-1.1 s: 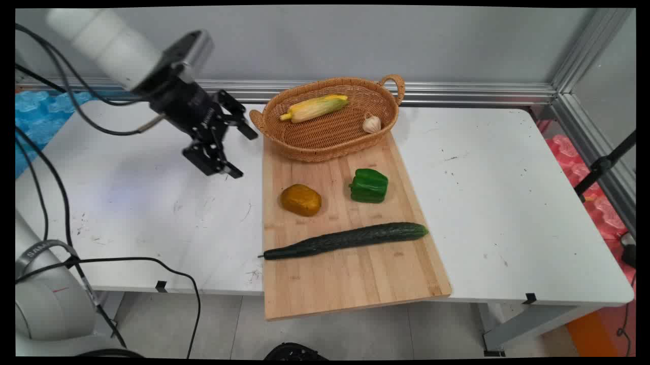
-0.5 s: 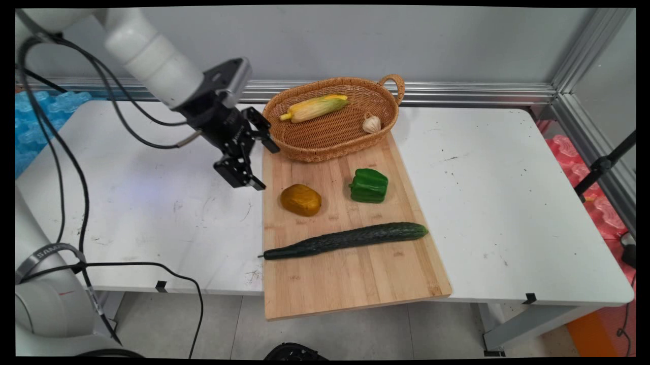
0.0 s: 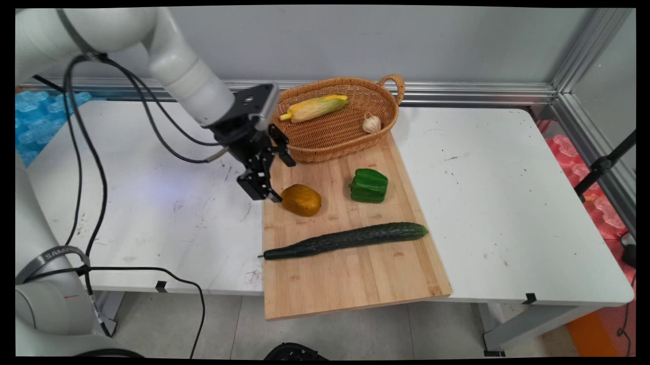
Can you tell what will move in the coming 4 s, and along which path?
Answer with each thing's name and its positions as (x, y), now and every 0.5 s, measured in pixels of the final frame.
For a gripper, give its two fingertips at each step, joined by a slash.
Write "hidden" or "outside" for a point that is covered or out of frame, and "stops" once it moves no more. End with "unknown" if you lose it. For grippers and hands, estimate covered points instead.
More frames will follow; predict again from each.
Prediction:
yellow-brown potato: (301, 200) (301, 200) (298, 194) (295, 189) (293, 154) (303, 126) (320, 106) (338, 86) (347, 94)
black robot gripper: (278, 200)/(292, 164) (293, 208)/(305, 174) (293, 205)/(303, 175) (292, 202)/(299, 176) (293, 166)/(297, 142) (306, 135)/(305, 114) (325, 113)/(320, 96) (344, 92)/(335, 79) (354, 99)/(344, 87)

